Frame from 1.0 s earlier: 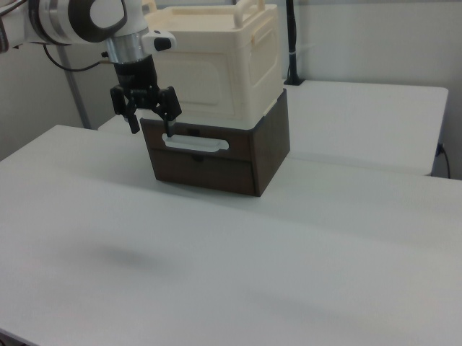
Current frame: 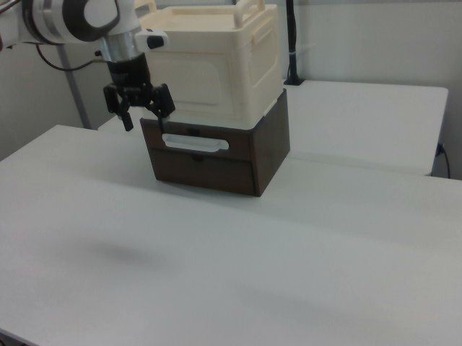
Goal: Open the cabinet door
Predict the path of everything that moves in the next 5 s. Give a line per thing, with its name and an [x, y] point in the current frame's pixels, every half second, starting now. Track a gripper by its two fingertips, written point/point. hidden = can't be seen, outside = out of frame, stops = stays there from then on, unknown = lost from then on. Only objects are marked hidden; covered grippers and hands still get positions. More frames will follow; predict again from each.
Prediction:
cream cabinet door with orange handle: [183, 84] [183, 84] [183, 84] [183, 84] [183, 84] [183, 84] [180, 90] [177, 95] [181, 100] [186, 104] [191, 108]
gripper: [165, 133]/[133, 131] [156, 115]/[125, 115] [157, 87]/[129, 85] [158, 74]/[132, 73] [152, 75]/[137, 75] [145, 78]/[140, 78] [136, 89]/[130, 89] [129, 96]/[103, 97] [124, 69]/[92, 70] [131, 75]/[100, 75] [160, 88]/[130, 87]

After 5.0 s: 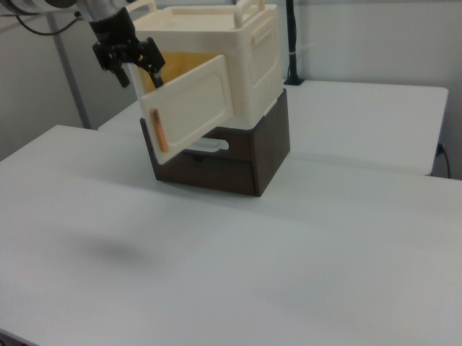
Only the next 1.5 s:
cream cabinet door with orange handle: [190, 107] [201, 109] [211, 110] [220, 111]
gripper: [159, 86]/[128, 85] [160, 102]/[129, 101] [161, 130]/[131, 127] [165, 143]/[135, 139]

